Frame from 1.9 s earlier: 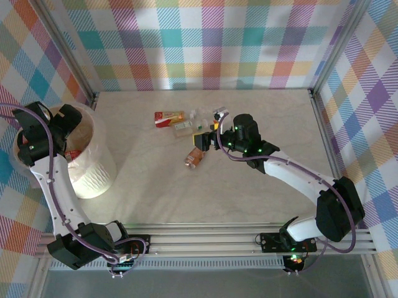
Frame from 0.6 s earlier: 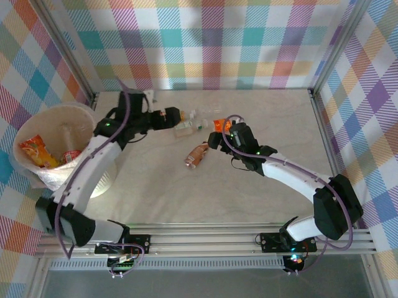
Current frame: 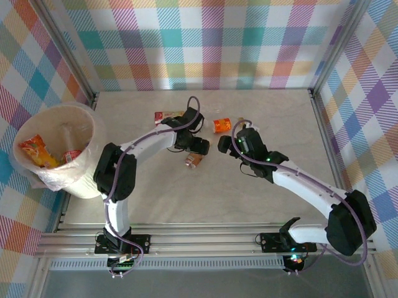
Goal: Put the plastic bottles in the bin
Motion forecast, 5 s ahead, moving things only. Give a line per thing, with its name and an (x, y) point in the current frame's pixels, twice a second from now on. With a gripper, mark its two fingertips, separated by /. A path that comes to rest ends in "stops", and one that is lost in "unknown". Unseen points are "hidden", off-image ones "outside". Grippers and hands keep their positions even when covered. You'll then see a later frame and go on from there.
brown coffee bottle: (197, 155) (197, 155) (197, 155) (188, 142) (161, 124) (116, 101) hidden hidden hidden hidden hidden
robot's left gripper: (187, 146)/(203, 150) (190, 153)/(203, 158) (192, 154)/(202, 158) (184, 142)/(195, 145) (155, 123)/(168, 124) (110, 107)/(125, 104) (64, 108)/(79, 101) (37, 129)/(50, 118) (37, 143)/(50, 130) (37, 153)/(54, 134) (65, 142)/(82, 121)
robot's right gripper: (223, 141)/(244, 147) (225, 142)/(247, 147) (220, 143)/(241, 145) (205, 141)/(223, 138) (201, 140)/(218, 135) (198, 139)/(215, 134) (197, 138)/(213, 133) (194, 135)/(210, 130) (194, 135)/(210, 130) (194, 135)/(210, 130) (201, 131)/(219, 130)

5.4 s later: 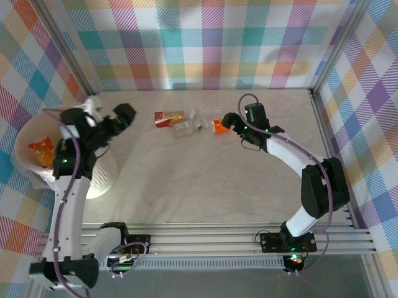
orange-label bottle with yellow cap: (226, 125) (226, 125) (226, 125) (226, 126) (229, 132) (222, 133) (215, 134) (203, 129) (199, 130) (174, 125) (118, 109)
robot's left gripper: (119, 120)/(133, 108) (158, 125)/(175, 119) (157, 131)/(175, 127) (159, 133)/(176, 130) (162, 135)/(179, 133) (183, 139)/(199, 139) (200, 136)/(214, 141) (206, 139)/(217, 144) (204, 137)/(212, 141) (173, 129)/(186, 132) (114, 116)/(129, 112)
robot's right gripper: (225, 121)/(242, 132) (233, 116)/(245, 133) (233, 115)/(239, 133) (233, 117)/(238, 131) (239, 128)/(242, 136) (241, 122)/(246, 129) (216, 120)/(221, 123) (204, 116)/(208, 117) (202, 116)/(209, 118) (202, 114)/(214, 118) (200, 115)/(213, 119)

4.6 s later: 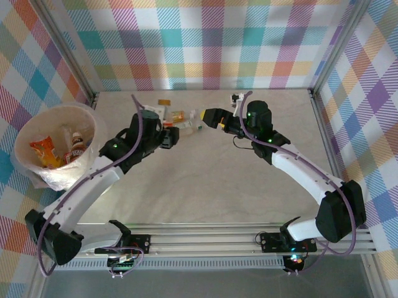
orange-label bottle with yellow cap: (165, 123) (101, 104) (56, 110) (41, 124) (44, 123) hidden (56, 127) (56, 132) hidden hidden (55, 138)
robot's left gripper: (161, 129)/(175, 130) (101, 112)/(115, 106) (61, 116)/(67, 102) (56, 132)/(54, 111) (57, 119)/(53, 92) (47, 110)/(48, 82) (42, 112)/(48, 86) (65, 112)/(74, 89) (81, 110)/(93, 89) (116, 104)/(129, 90) (149, 125)/(163, 114)
robot's right gripper: (202, 114)/(215, 118) (200, 116)/(213, 119) (198, 116)/(210, 118) (197, 116)/(208, 118) (195, 116)/(206, 119) (195, 116)/(205, 120) (194, 116)/(204, 120) (193, 116)/(203, 120) (193, 116)/(203, 121) (200, 112)/(213, 123) (193, 119)/(204, 108)

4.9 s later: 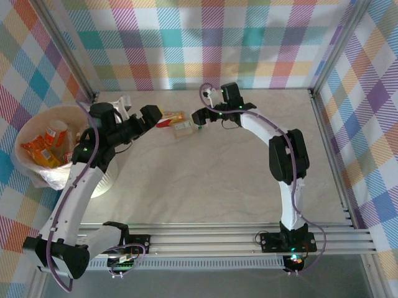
clear bottle with green cap: (187, 128) (187, 131) (188, 133) (188, 136) (190, 125) (188, 130) (186, 135) (161, 135) (102, 128) (67, 124) hidden
robot's left gripper: (148, 122)/(162, 112) (149, 131)/(163, 120) (150, 134)/(164, 122) (151, 135)/(165, 123) (155, 137)/(167, 123) (165, 140)/(178, 126) (169, 137)/(178, 127) (162, 133)/(170, 125) (87, 109)/(100, 100) (33, 108)/(52, 100) (40, 121)/(58, 119)
robot's right gripper: (193, 117)/(206, 110) (197, 135)/(200, 118) (195, 137)/(194, 123) (199, 141)/(199, 133) (196, 141)/(199, 133) (185, 148)/(189, 142) (180, 152)/(184, 145) (178, 155)/(185, 138) (191, 133)/(208, 114) (200, 130)/(219, 114) (203, 124)/(224, 111)

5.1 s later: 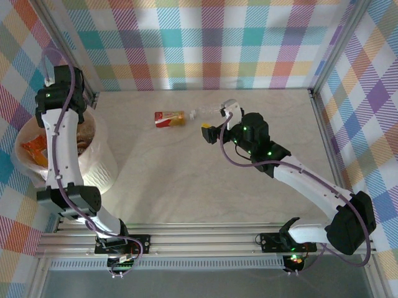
clear bottle with white cap: (206, 112) (206, 112) (206, 112) (206, 112) (206, 112) (206, 112) (207, 112) (205, 114) (214, 115) (207, 122) (201, 130)
robot's left gripper: (44, 122)/(64, 120) (49, 121)/(80, 116) (74, 113)/(100, 102) (144, 115)/(161, 107) (169, 123)/(186, 117) (161, 126)/(180, 120) (158, 127)/(178, 122) (159, 130)/(178, 124) (163, 134)/(181, 128) (178, 137)/(195, 135) (192, 132)/(206, 137)
robot's right gripper: (204, 124)/(224, 112) (204, 125)/(225, 113) (206, 117)/(227, 113) (219, 110)/(235, 118) (219, 106)/(230, 120) (217, 100)/(226, 115) (216, 97)/(222, 108) (217, 101)/(223, 108) (221, 100)/(229, 105) (218, 111)/(225, 111) (209, 121)/(213, 119)

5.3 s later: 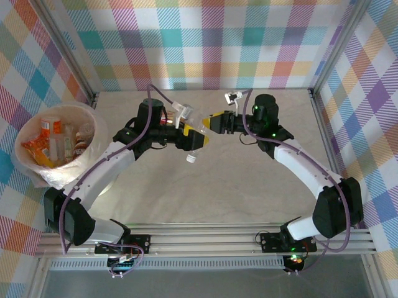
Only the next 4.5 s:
clear bottle with white cap: (197, 135) (194, 132) (177, 128) (160, 126) hidden (70, 135) (73, 136) stops
robot's left gripper: (200, 134)/(208, 140) (201, 133)/(207, 137) (183, 128)/(194, 130) (125, 119)/(140, 118) (54, 118)/(72, 109) (39, 131)/(58, 122) (50, 128)/(78, 117) (74, 114)/(101, 103) (132, 108)/(156, 100) (159, 119)/(175, 104)
robot's right gripper: (204, 122)/(207, 119) (198, 119)/(201, 116) (200, 115)/(209, 110) (209, 111)/(224, 107) (208, 113)/(224, 110) (208, 113)/(225, 109) (209, 112)/(226, 108) (209, 110)/(226, 108) (213, 115)/(232, 113) (225, 123)/(245, 121)

